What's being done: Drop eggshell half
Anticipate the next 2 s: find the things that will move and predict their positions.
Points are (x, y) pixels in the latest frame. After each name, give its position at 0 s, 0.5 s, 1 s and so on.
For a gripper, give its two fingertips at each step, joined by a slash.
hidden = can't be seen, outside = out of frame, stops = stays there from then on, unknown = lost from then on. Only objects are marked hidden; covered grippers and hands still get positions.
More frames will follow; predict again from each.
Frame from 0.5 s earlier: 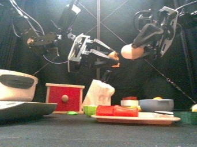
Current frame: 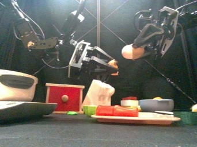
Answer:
brown eggshell half: (112, 68) (98, 78) (89, 88) (82, 96) (76, 104)
white toy egg in half shell: (133, 52) (134, 55) (134, 58) (134, 60) (135, 62)
robot's left gripper: (109, 56)/(108, 66) (100, 65)/(100, 72) (87, 82)/(80, 89) (86, 85)/(77, 91) (89, 82)/(80, 89)
robot's right gripper: (136, 42)/(134, 57) (136, 45)/(135, 59) (136, 50)/(135, 64) (136, 51)/(135, 65) (137, 52)/(136, 65)

